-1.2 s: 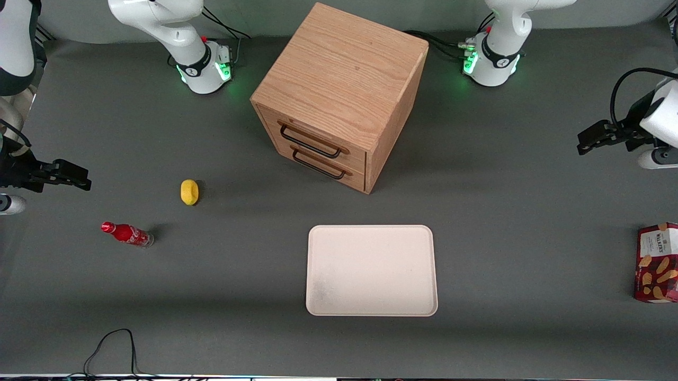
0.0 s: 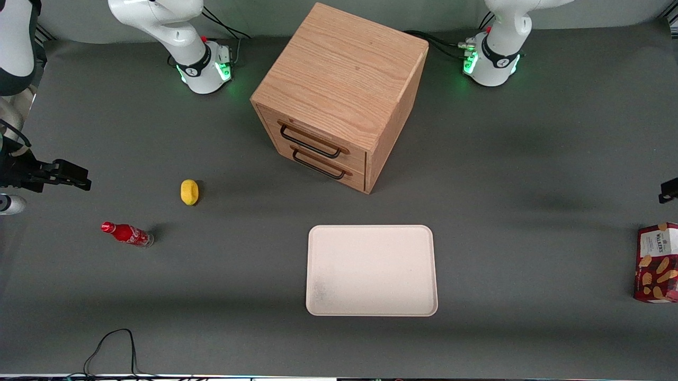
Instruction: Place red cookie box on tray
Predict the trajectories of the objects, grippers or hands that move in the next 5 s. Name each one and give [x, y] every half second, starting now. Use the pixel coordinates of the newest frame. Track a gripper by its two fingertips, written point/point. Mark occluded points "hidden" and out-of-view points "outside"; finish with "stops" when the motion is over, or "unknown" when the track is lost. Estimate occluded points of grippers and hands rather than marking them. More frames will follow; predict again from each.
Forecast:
red cookie box: [659, 262] [659, 262] [659, 262] [659, 262] [664, 265] [647, 252] [542, 253] [457, 263] [431, 267] [426, 267] [422, 268]
gripper: [661, 199]/outside [673, 235]/outside [657, 245]/outside [652, 253]/[668, 260] [671, 260]/[673, 261] [651, 246]/[653, 247] [531, 244]/[533, 244] [437, 259]/[439, 259] [426, 264]/[428, 264] [418, 263]/[423, 264] [434, 268]/[465, 268]

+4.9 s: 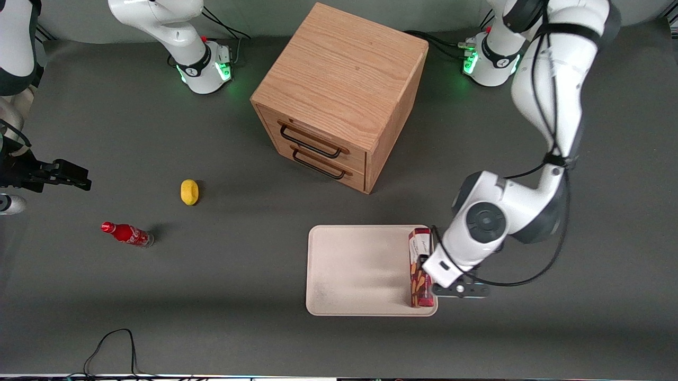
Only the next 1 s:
gripper: [428, 269]/[456, 270] [537, 233]/[578, 229] [599, 169]/[644, 164]

